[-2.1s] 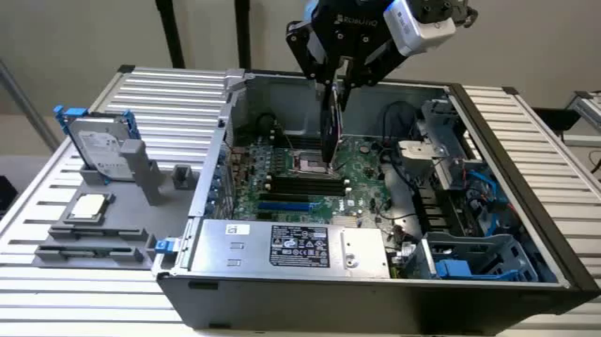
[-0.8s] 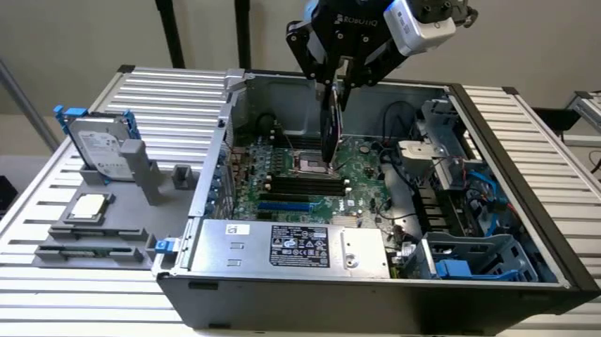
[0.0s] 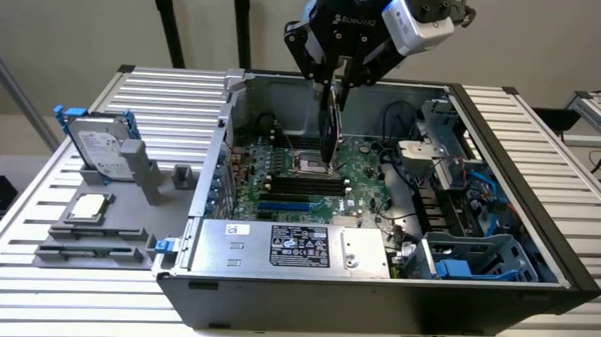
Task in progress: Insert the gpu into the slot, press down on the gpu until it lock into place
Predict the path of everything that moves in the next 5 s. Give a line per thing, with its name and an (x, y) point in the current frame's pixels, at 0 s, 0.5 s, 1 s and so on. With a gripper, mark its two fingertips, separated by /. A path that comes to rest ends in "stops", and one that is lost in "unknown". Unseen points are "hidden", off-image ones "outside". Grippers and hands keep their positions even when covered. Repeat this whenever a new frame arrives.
graphics card: (330, 119) (329, 119) (329, 119) (327, 118) (325, 118) (323, 117) (320, 116) stops

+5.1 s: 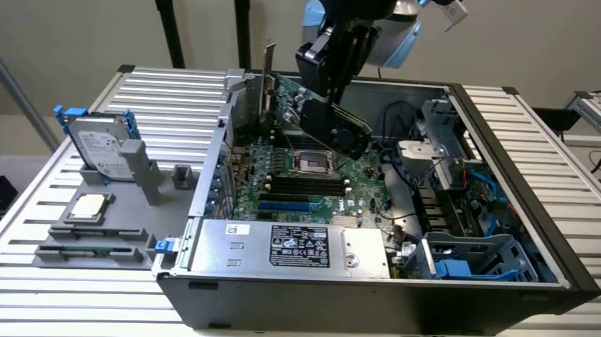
graphics card: (316, 115) (315, 115) (314, 116) (313, 116) (313, 116) (312, 116) (311, 116) (311, 119) (311, 121) (311, 126) (311, 131)
gripper: (327, 106)/(320, 112) (327, 107)/(321, 113) (326, 107)/(321, 114) (326, 108)/(322, 115) (325, 107)/(322, 114) (324, 106)/(322, 114) (322, 105)/(321, 113) (322, 107)/(322, 115) (323, 109)/(323, 117) (323, 113)/(323, 122) (323, 118)/(323, 127)

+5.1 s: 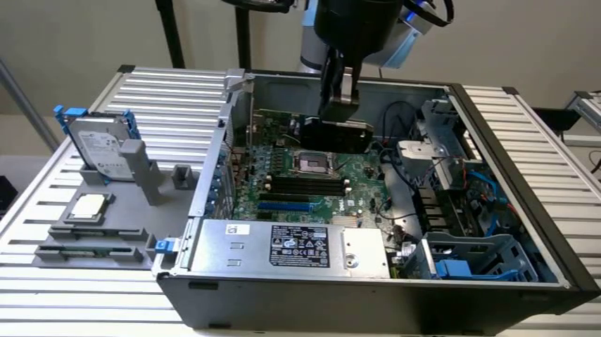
graphics card: (311, 132) (309, 137) (308, 141) (308, 141) (308, 142) (308, 143) (307, 143) (304, 144) (301, 145) (297, 146) (294, 148)
gripper: (323, 119)/(323, 128) (322, 125)/(323, 133) (320, 130)/(320, 139) (320, 131)/(320, 139) (320, 131)/(320, 139) (320, 131)/(320, 139) (320, 131)/(320, 139) (320, 131)/(320, 139) (319, 131)/(320, 139) (312, 131)/(313, 140) (305, 135)/(305, 144)

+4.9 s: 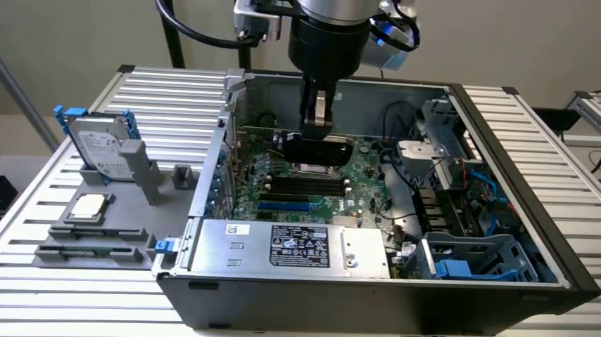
graphics card: (295, 147) (292, 152) (290, 156) (289, 160) (288, 164) (287, 167) (285, 171) (284, 175) (283, 179) (282, 181) (282, 184)
gripper: (306, 134)/(306, 143) (303, 139)/(303, 148) (303, 144)/(303, 152) (302, 148)/(302, 157) (300, 152)/(300, 161) (297, 157)/(297, 165) (295, 161)/(295, 169) (295, 165)/(294, 173) (294, 169)/(294, 177) (294, 172)/(294, 181) (294, 176)/(294, 185)

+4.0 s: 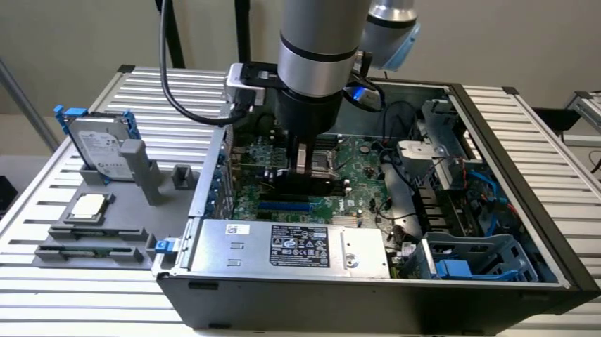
graphics card: (283, 179) (282, 181) (282, 184) (281, 186) (281, 188) stops
gripper: (294, 169)/(294, 177) (294, 172)/(294, 181) (294, 176)/(294, 185) (294, 178)/(293, 186) stops

